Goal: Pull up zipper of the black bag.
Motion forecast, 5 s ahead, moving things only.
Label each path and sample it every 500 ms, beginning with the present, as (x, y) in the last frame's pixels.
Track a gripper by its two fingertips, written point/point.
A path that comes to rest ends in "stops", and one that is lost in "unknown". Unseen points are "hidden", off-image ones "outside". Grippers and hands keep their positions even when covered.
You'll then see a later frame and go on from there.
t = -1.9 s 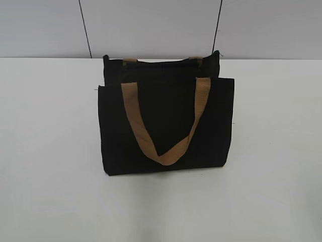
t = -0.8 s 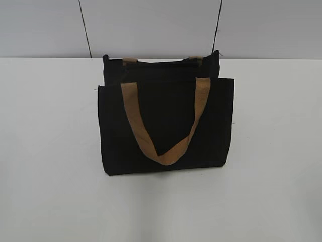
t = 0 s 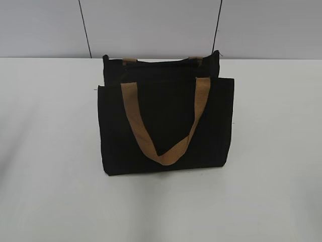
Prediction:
metal zipper pull: hidden hidden hidden hidden (98, 66) (96, 61) (102, 68) (105, 71) (105, 71) hidden hidden
robot's left gripper: outside (38, 79)/(55, 86) (99, 115)/(104, 129) (116, 115)/(117, 118) (109, 99)/(109, 99) (91, 62)/(91, 62) (87, 56)/(87, 56) (88, 59)/(88, 59) (88, 59)/(88, 59) (85, 60)/(85, 60) (84, 59)/(84, 59)
robot's right gripper: outside outside outside outside outside outside outside outside (193, 61)/(219, 53) (95, 60)/(119, 56) (87, 80)/(107, 80)

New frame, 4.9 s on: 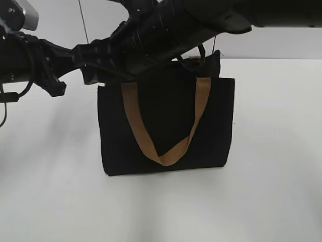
metal zipper pull: hidden (104, 72) hidden hidden hidden hidden hidden (124, 67) (149, 65) (194, 63) (213, 62)
robot's left gripper: (84, 59)/(84, 59) (85, 55)/(85, 56) (90, 49)/(90, 49) (93, 38)/(93, 38) (92, 28)/(92, 28) (91, 41)/(91, 41) (82, 77)/(83, 77) (76, 86)/(76, 86) (73, 84)/(73, 84) (71, 84)/(71, 84) (69, 83)/(70, 83)
robot's right gripper: (86, 78)/(106, 77) (95, 77)/(114, 80) (95, 74)/(114, 78) (100, 75)/(118, 77) (104, 74)/(114, 76) (111, 79)/(111, 79) (98, 70)/(98, 70) (121, 72)/(121, 72) (155, 67)/(155, 67) (214, 65)/(214, 65) (230, 60)/(237, 59)

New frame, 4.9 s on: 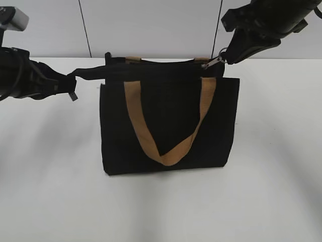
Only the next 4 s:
metal zipper pull: (214, 60) (205, 68) (201, 71) stops
robot's left gripper: (73, 84)/(73, 84) (52, 79)/(74, 82) (42, 61)/(70, 65) (38, 93)/(69, 105) outside outside stops
robot's right gripper: (231, 60)/(233, 60) (232, 63)/(257, 55) (301, 72)/outside outside outside stops

